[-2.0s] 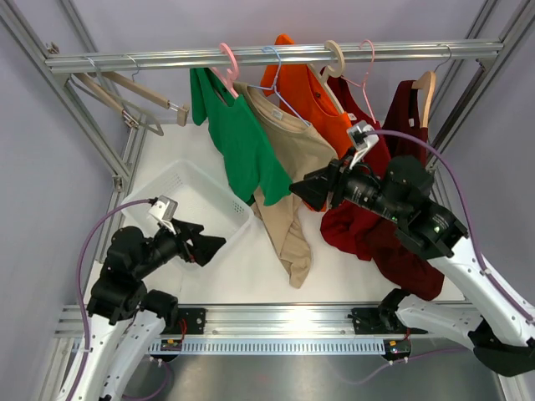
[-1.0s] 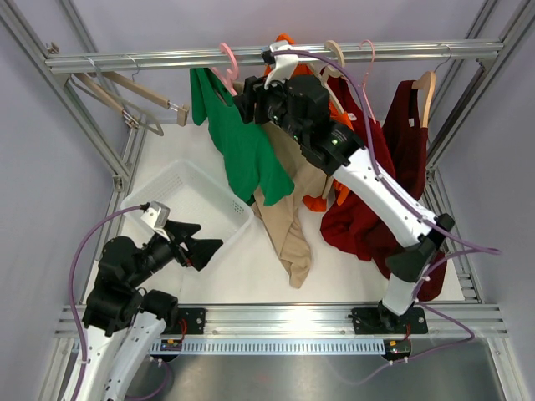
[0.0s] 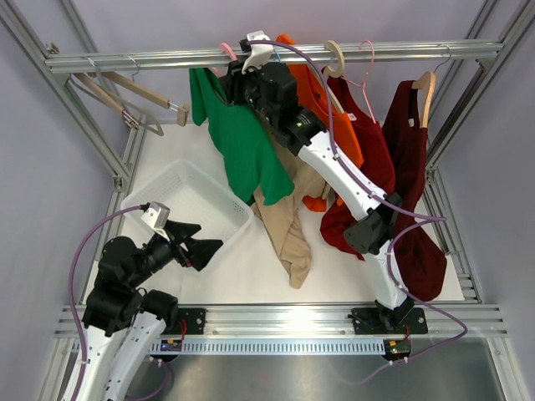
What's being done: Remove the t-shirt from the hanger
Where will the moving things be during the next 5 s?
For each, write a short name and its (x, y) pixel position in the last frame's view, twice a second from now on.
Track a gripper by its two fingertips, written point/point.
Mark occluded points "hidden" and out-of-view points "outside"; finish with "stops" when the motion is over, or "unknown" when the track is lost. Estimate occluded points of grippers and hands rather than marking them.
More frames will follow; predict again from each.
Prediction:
green t-shirt: (242, 139) (238, 136) (243, 139) (250, 149) (257, 161) (264, 172) (270, 174) (267, 173) (275, 162) (291, 178) (322, 197)
thick pink plastic hanger: (232, 102) (231, 100) (238, 104) (248, 122) (260, 132) (272, 142) (277, 132) (278, 124) (319, 144) (358, 177) (410, 230)
beige t-shirt: (284, 174) (284, 174) (284, 174) (283, 173) (280, 171) (278, 169) stops
robot's left gripper: (201, 226)/(222, 240) (201, 226)/(222, 240) (201, 225)/(222, 240) (203, 226)/(223, 239) (250, 235)/(264, 252) (284, 232)/(308, 254) (309, 245)/(309, 245) (309, 276)/(309, 276) (318, 307)/(318, 307) (298, 276)/(298, 276) (279, 184)/(282, 187)
robot's right gripper: (221, 80)/(230, 76) (223, 73)/(225, 73) (232, 76)/(233, 76) (241, 101)/(243, 101) (264, 119)/(266, 119) (276, 123)/(278, 123) (280, 109)/(281, 109) (261, 79)/(262, 78) (315, 91)/(317, 91) (355, 124)/(356, 124) (399, 178)/(400, 177)

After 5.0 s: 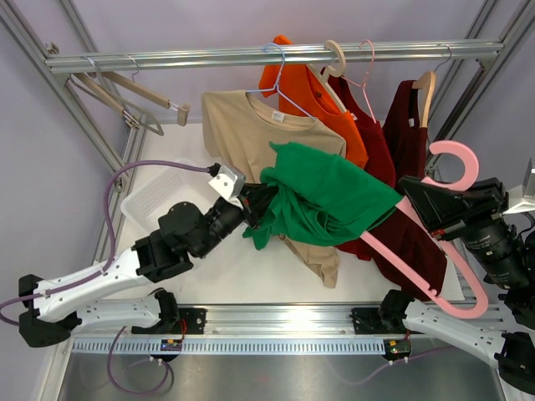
green t-shirt: (322, 195) (324, 227) (322, 213) (184, 121) (190, 178) (194, 216) (200, 227) stops
thick pink plastic hanger: (410, 230) (410, 241) (418, 249) (411, 234) (385, 231) (340, 221) (285, 172) (245, 137) (227, 114) (220, 110) (216, 111)
robot's left gripper: (277, 185)/(279, 186) (307, 193)/(307, 194) (275, 161)/(276, 161) (156, 30)/(157, 31) (170, 111)/(170, 111) (167, 187)/(168, 187) (167, 218)/(191, 209) (164, 211)/(193, 208) (176, 223)/(202, 229) (179, 223)/(205, 231) (180, 223)/(206, 231)
robot's right gripper: (400, 176)/(400, 175) (393, 194)/(393, 193) (425, 197)/(425, 196) (425, 183)/(425, 183) (380, 179)/(381, 178) (316, 180)/(317, 179) (262, 136)/(263, 135) (210, 97)/(211, 96) (208, 77)/(209, 77) (204, 70)/(205, 70) (205, 73)/(206, 73)

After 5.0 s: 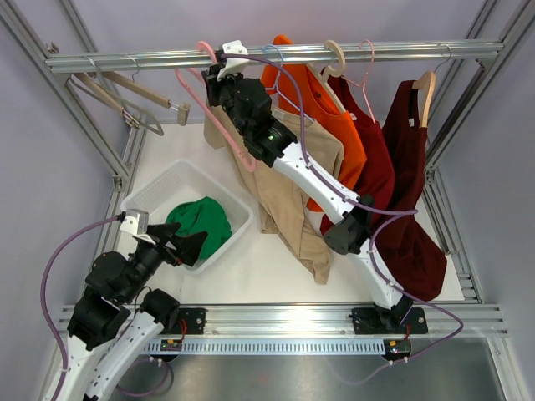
thick pink plastic hanger: (216, 111) (214, 108) (211, 101) (200, 99) (190, 103) (185, 98) (187, 101) (196, 109) (189, 103) (189, 108) (187, 107)
robot's left gripper: (180, 223)/(206, 231) (180, 223)/(206, 231) (179, 223)/(205, 231) (179, 222)/(205, 230) (179, 222)/(205, 230) (179, 222)/(205, 230) (178, 223)/(204, 231) (178, 223)/(203, 231) (178, 222)/(204, 230) (184, 222)/(209, 230) (202, 220)/(224, 232)
robot's right gripper: (205, 73)/(206, 73) (207, 80)/(214, 79) (210, 110)/(226, 106) (211, 116)/(212, 115) (200, 119)/(201, 118) (196, 115)/(197, 115) (192, 127)/(202, 122) (215, 135)/(233, 126) (275, 91)/(291, 84) (274, 100)/(274, 100) (265, 91)/(265, 91)

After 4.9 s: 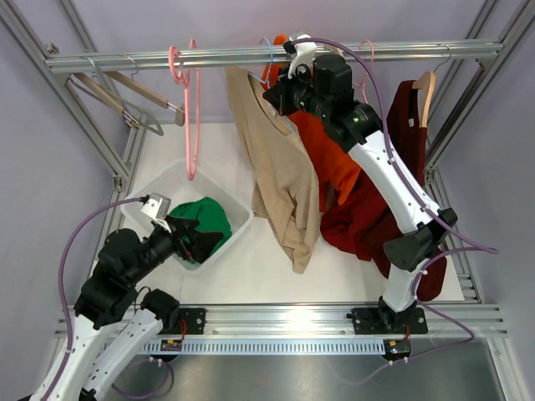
beige t-shirt: (280, 169) (272, 172) (268, 173) (270, 178) (274, 188) (292, 190) (302, 203) (307, 207) (269, 185) (189, 184) (187, 180)
blue wire hanger: (269, 99) (272, 123) (279, 134) (287, 137) (290, 140) (341, 180) (359, 219) (371, 233) (400, 237) (380, 224) (347, 224)
robot's left gripper: (199, 221)/(222, 232) (225, 211)/(243, 229) (277, 231)/(300, 253) (297, 238)/(297, 238) (304, 290)/(305, 290) (289, 261)/(290, 262) (272, 176)/(288, 185) (304, 188)/(304, 189) (243, 150)/(244, 150) (146, 110)/(147, 110) (153, 125)/(154, 125)
robot's right gripper: (266, 94)/(266, 94) (277, 114)/(277, 114) (278, 126)/(278, 126) (285, 130)/(285, 130) (284, 113)/(284, 113) (327, 156)/(327, 156) (354, 211)/(354, 211) (356, 222)/(356, 222) (413, 237)/(413, 237) (379, 218)/(379, 218) (340, 219)/(340, 219)

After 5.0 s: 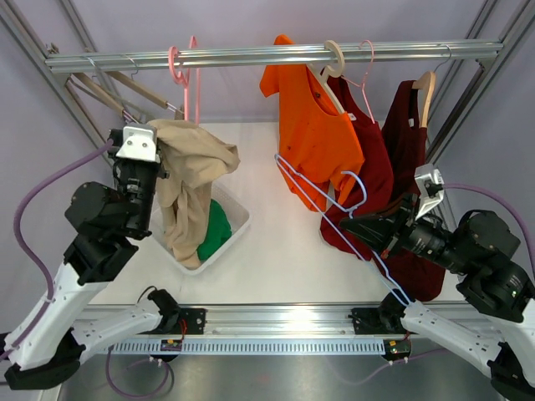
beige t-shirt: (187, 180) (190, 225) (194, 232) (184, 219) (182, 217) (180, 217) stops
blue wire hanger: (347, 224) (328, 219) (308, 205) (290, 179) (260, 138) (243, 110) (239, 108) (241, 110) (239, 111) (225, 109) (235, 104)
robot's left gripper: (153, 125)/(154, 125) (163, 192)/(164, 192) (171, 218)/(172, 217) (149, 192)/(149, 192) (151, 196)/(170, 175) (153, 195)/(177, 184) (167, 200)/(195, 206) (191, 207)/(211, 221) (194, 209)/(213, 225) stops
robot's right gripper: (340, 219)/(340, 219) (320, 210)/(320, 210) (299, 198)/(299, 198) (276, 166)/(276, 166) (248, 126)/(248, 126) (230, 97)/(230, 97) (227, 99)/(227, 99) (226, 99)/(226, 99) (228, 102)/(228, 102) (238, 114)/(257, 110) (328, 97)/(330, 96)

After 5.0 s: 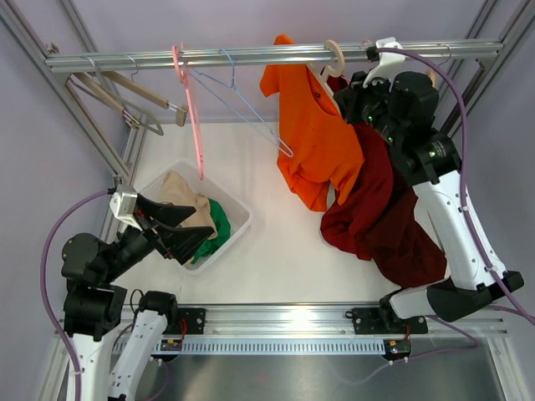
blue wire hanger: (236, 104) (229, 105) (225, 99) stops
orange t-shirt: (314, 129) (314, 130) (306, 130) (297, 122) (302, 143) (307, 159) (314, 167) (304, 163) (331, 172) (342, 183) (349, 192)
cream plastic hanger: (326, 94) (325, 94) (315, 93) (305, 86) (319, 114) (329, 134) (342, 139) (323, 134) (381, 167) (401, 209) (409, 230)
robot's left gripper: (195, 208)/(212, 226) (211, 202)/(225, 225) (237, 213)/(254, 236) (257, 223)/(279, 246) (275, 223)/(298, 248) (308, 221)/(332, 244) (334, 255)/(334, 255) (335, 298)/(335, 298) (323, 285)/(323, 285) (331, 196)/(332, 196) (352, 183)/(353, 184)
robot's right gripper: (334, 95)/(337, 95) (325, 102)/(337, 97) (320, 103)/(320, 103) (308, 97)/(308, 97) (320, 124)/(320, 124) (325, 144)/(325, 144) (339, 150)/(339, 150) (319, 128)/(319, 128) (369, 157)/(369, 157) (407, 213)/(407, 213) (411, 235)/(411, 235)

